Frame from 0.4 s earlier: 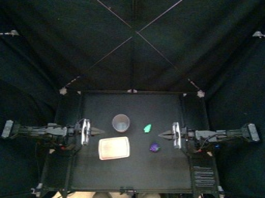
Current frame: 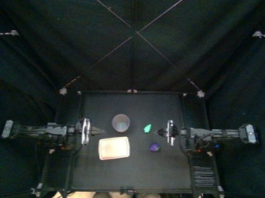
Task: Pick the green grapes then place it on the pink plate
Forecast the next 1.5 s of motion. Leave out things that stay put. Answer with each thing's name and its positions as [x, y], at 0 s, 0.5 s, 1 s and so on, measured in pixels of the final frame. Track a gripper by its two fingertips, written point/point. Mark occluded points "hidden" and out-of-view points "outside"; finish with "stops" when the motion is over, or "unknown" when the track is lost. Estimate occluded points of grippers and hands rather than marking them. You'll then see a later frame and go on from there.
left gripper: [105, 132]/[105, 131] [105, 127]/[105, 126] stops
right gripper: [154, 132]/[154, 133] [154, 123]/[154, 132] [149, 127]/[149, 134] [147, 129]/[147, 136]

